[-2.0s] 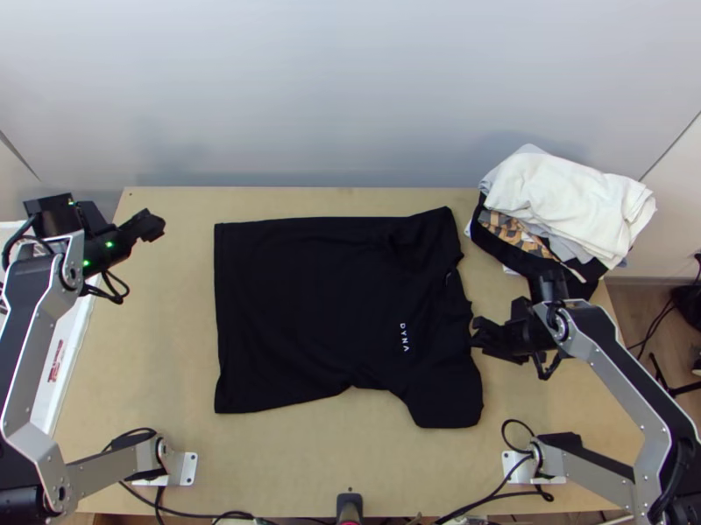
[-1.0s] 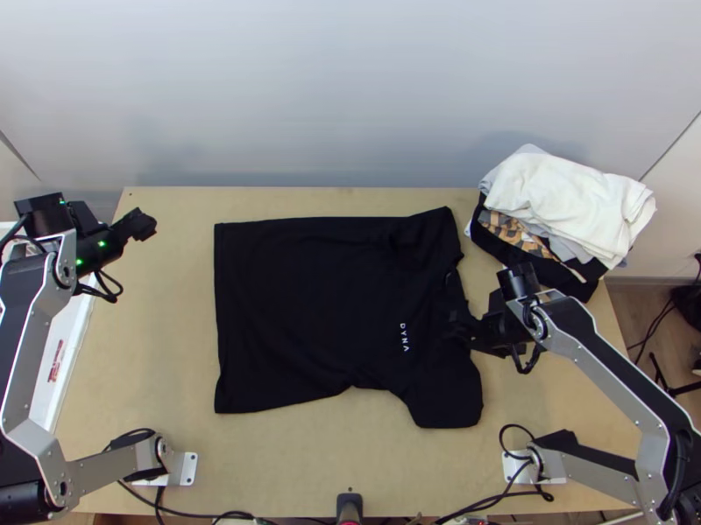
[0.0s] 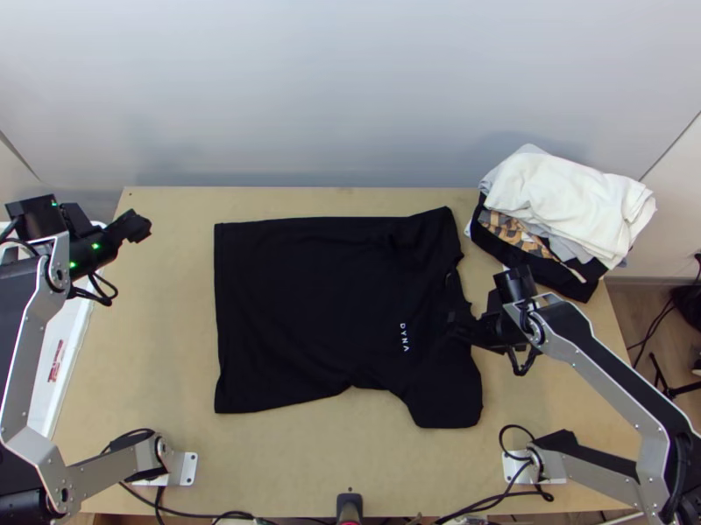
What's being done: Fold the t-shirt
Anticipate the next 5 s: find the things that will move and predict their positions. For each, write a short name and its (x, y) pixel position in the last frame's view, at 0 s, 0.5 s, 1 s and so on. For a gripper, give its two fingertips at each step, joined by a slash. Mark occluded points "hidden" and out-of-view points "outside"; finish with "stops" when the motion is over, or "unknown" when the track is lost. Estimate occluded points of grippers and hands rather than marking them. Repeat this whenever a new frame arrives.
black t-shirt: (346, 311) (346, 311) (347, 310) (347, 310) (347, 310) (347, 310) (347, 310) (347, 309) (348, 308) (350, 302) (341, 270)
robot's left gripper: (120, 243)/(150, 222) (119, 246)/(150, 225) (117, 248)/(148, 227) (139, 285)/(175, 274) (170, 371)/(202, 382) (195, 399)/(217, 412) (205, 404)/(223, 415) (210, 411)/(226, 421) (219, 408)/(226, 412) (226, 368)/(226, 368) (193, 258)/(193, 258)
robot's right gripper: (447, 333)/(467, 341) (454, 335)/(470, 341) (458, 338)/(468, 342) (466, 338)/(466, 338) (474, 334)/(474, 334) (475, 332)/(475, 332) (477, 334)/(478, 334) (480, 330)/(480, 331) (481, 331)/(481, 332) (486, 323)/(487, 323) (502, 248)/(502, 248)

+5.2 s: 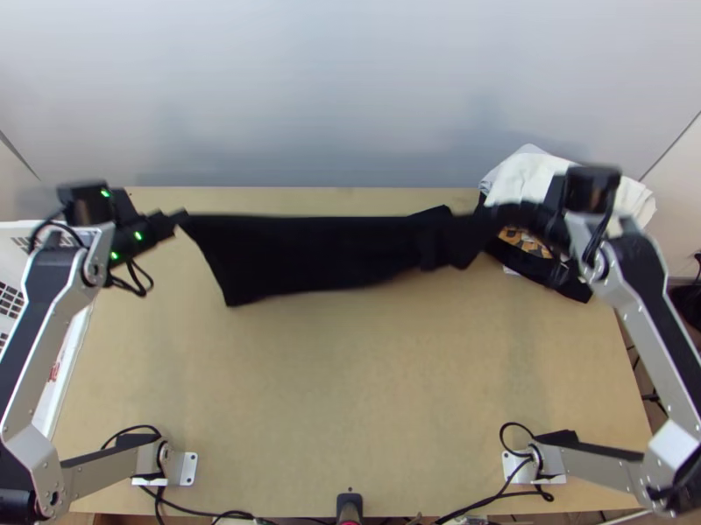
black t-shirt: (335, 252) (337, 153) (339, 252) (341, 350) (340, 366) (338, 361) (337, 355) (337, 347) (337, 339) (338, 343) (338, 350)
robot's left gripper: (173, 219)/(173, 219) (84, 107)/(84, 107) outside outside (98, 295)/(98, 295) (163, 258)/(163, 258) (187, 234)/(187, 234) (189, 232)/(189, 232) (198, 245)/(198, 245) (197, 261)/(197, 261) (197, 289)/(197, 289)
robot's right gripper: (516, 203)/(516, 203) (563, 76)/(564, 76) outside outside (529, 288)/(530, 288) (481, 261)/(481, 261) (466, 236)/(466, 236) (456, 228)/(456, 228) (454, 240)/(454, 240) (452, 273)/(452, 273) (461, 300)/(461, 300)

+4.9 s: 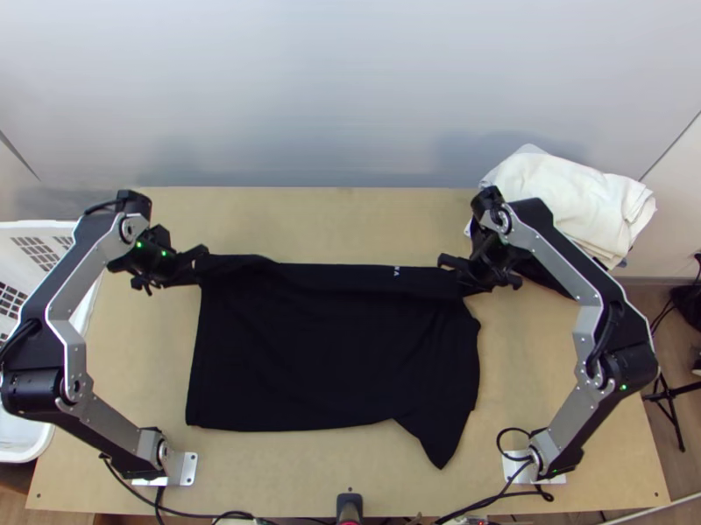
robot's left gripper: (198, 282)/(198, 282) (192, 308)/(192, 308) (188, 318)/(202, 313) (166, 320)/(198, 313) (157, 347)/(191, 341) (153, 354)/(188, 350) (157, 392)/(189, 404) (177, 413)/(199, 428) (189, 417)/(194, 421) (187, 404)/(187, 404) (186, 367)/(186, 367)
robot's right gripper: (459, 296)/(459, 296) (471, 315)/(471, 316) (469, 306)/(488, 311) (481, 333)/(522, 348) (473, 406)/(493, 412) (459, 409)/(471, 411) (464, 406)/(465, 406) (465, 403)/(465, 403) (465, 400)/(465, 400) (475, 394)/(475, 394) (475, 366)/(476, 366)

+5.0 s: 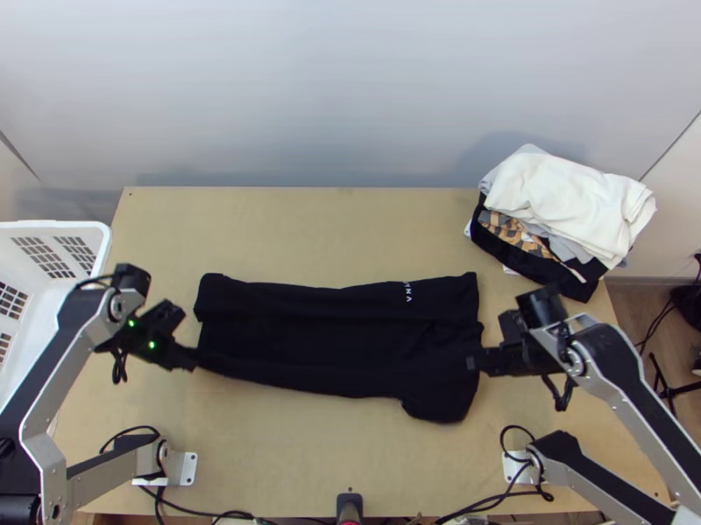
black t-shirt: (346, 340) (342, 315) (341, 306) (341, 305) (341, 304) (341, 304) (341, 304) (342, 304) (334, 300) (295, 294) (294, 287)
robot's left gripper: (186, 367)/(186, 367) (180, 312)/(180, 312) (186, 292)/(186, 292) (202, 294)/(202, 294) (209, 296)/(209, 296) (189, 288)/(211, 285) (194, 300)/(206, 289) (214, 303)/(225, 293) (244, 293)/(245, 292) (175, 275)/(175, 275) (190, 248)/(191, 248)
robot's right gripper: (475, 366)/(476, 366) (470, 325)/(470, 325) (465, 287)/(465, 287) (457, 276)/(457, 276) (461, 280)/(463, 281) (455, 254)/(495, 259) (454, 257)/(495, 264) (455, 256)/(495, 264) (460, 252)/(500, 262) stops

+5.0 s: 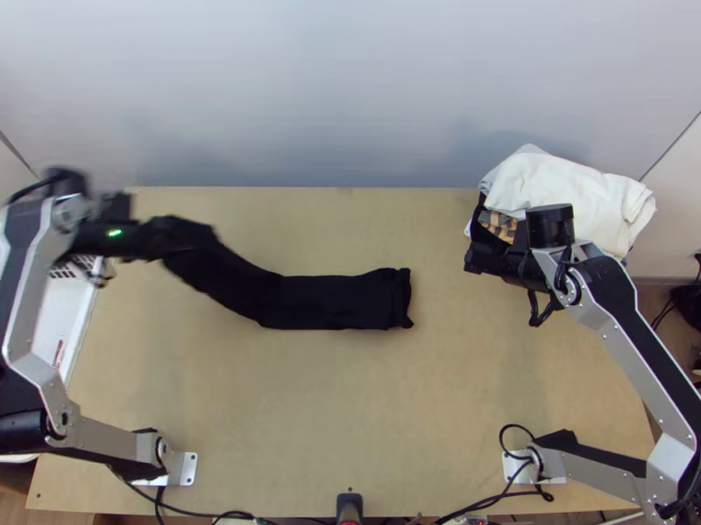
black t-shirt: (294, 287) (332, 295) (341, 296) (350, 296) (356, 296) (359, 296) (362, 296) (365, 297) (368, 297) (371, 297) (373, 295)
robot's left gripper: (190, 248)/(191, 248) (312, 264)/(313, 264) (355, 282)/(356, 282) (384, 277)/(412, 279) (360, 228)/(390, 229) (296, 211)/(330, 213) (282, 206)/(316, 208) (283, 208)/(317, 211) (276, 204)/(310, 206) (269, 202)/(303, 204) (269, 200)/(303, 203)
robot's right gripper: (463, 256)/(502, 266) (479, 241)/(518, 254) (490, 239)/(529, 254) (487, 250)/(524, 266) (439, 260)/(471, 281) (375, 284)/(406, 303) (404, 292)/(406, 293) (414, 291)/(450, 305) (395, 260)/(433, 270) (424, 274)/(462, 281) (434, 256)/(470, 267)

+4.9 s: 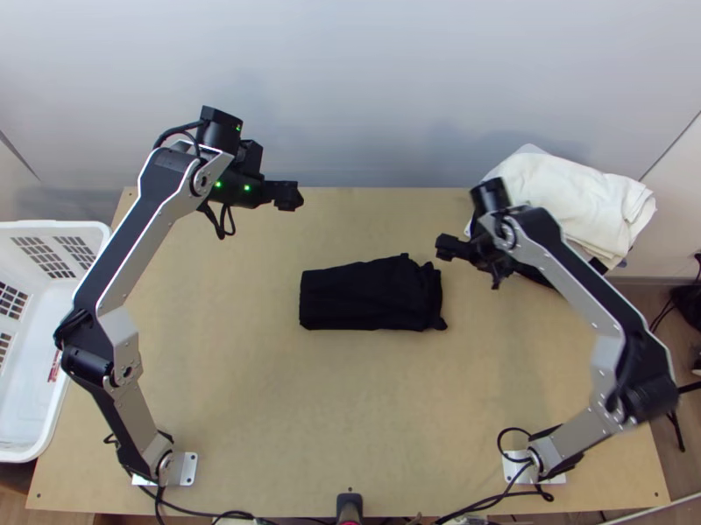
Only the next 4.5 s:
black t-shirt: (373, 295) (374, 296) (374, 296) (374, 295) (366, 294) (372, 287) (433, 221) (505, 140) (542, 127) (552, 160)
robot's left gripper: (268, 201)/(303, 203) (271, 199)/(306, 201) (267, 194)/(302, 196) (262, 192)/(298, 194) (249, 187)/(285, 188) (247, 186)/(283, 187) (237, 182)/(274, 181) stops
robot's right gripper: (440, 258)/(478, 268) (401, 278)/(438, 283) (413, 292)/(448, 296) (401, 288)/(428, 302) (394, 289)/(416, 305) (405, 291)/(407, 293) (466, 184)/(468, 186) (538, 103)/(539, 107) (574, 99)/(574, 104) (593, 156)/(594, 160)

